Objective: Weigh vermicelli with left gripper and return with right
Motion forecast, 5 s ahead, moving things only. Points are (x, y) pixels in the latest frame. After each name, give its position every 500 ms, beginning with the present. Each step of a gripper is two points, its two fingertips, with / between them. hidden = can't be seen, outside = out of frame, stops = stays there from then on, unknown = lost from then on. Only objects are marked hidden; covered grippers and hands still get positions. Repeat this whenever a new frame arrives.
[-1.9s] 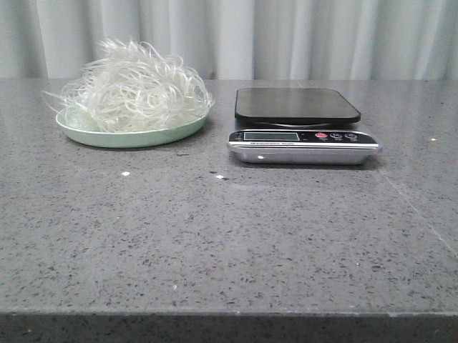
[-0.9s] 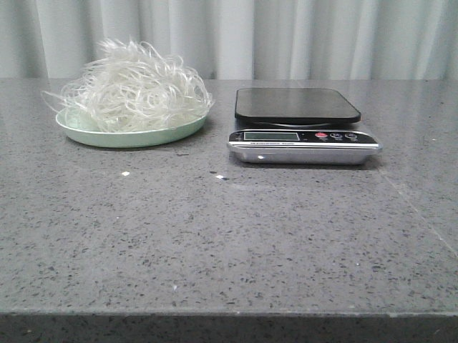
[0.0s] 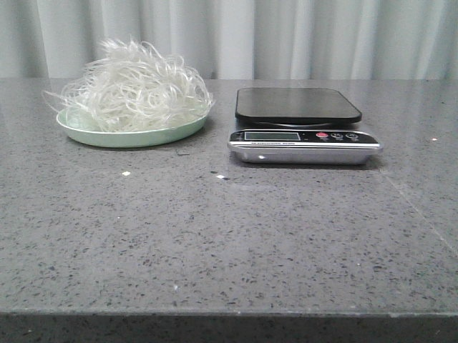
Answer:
white vermicelli bundle: (134, 91) (134, 91) (134, 91) (134, 92) (137, 93) (141, 95) (145, 82) (189, 17) (279, 30) (295, 63) (294, 71)
left gripper: outside outside outside (63, 52)/(118, 48) (88, 75)/(137, 72) (117, 91)/(147, 91) (117, 73)/(140, 71) outside outside (273, 53)/(295, 50) (263, 56)/(308, 56)

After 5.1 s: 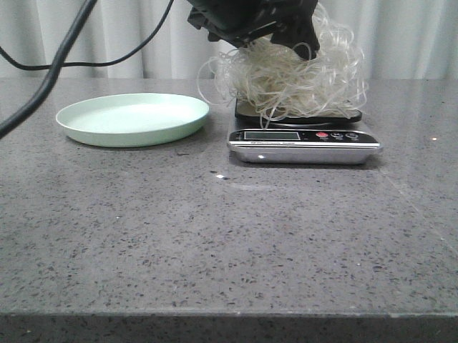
white vermicelli bundle: (293, 71) (291, 67) (291, 67) (291, 67) (291, 67) (291, 67) (291, 67) (291, 67) (288, 70) (284, 73) (289, 52)
right gripper: outside outside outside outside outside outside outside outside (304, 42)/(313, 50) (301, 66)/(310, 72) (303, 64)/(311, 70)

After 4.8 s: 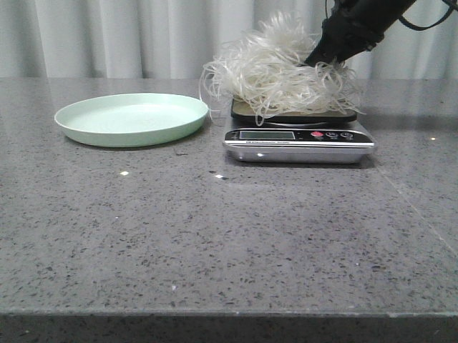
white vermicelli bundle: (282, 72) (298, 25) (183, 20) (135, 58) (139, 80) (147, 92) stops
right gripper: (303, 64)/(311, 70) outside outside (128, 17)/(135, 27) (124, 10)/(142, 18) (118, 2)/(151, 6) outside outside outside outside outside

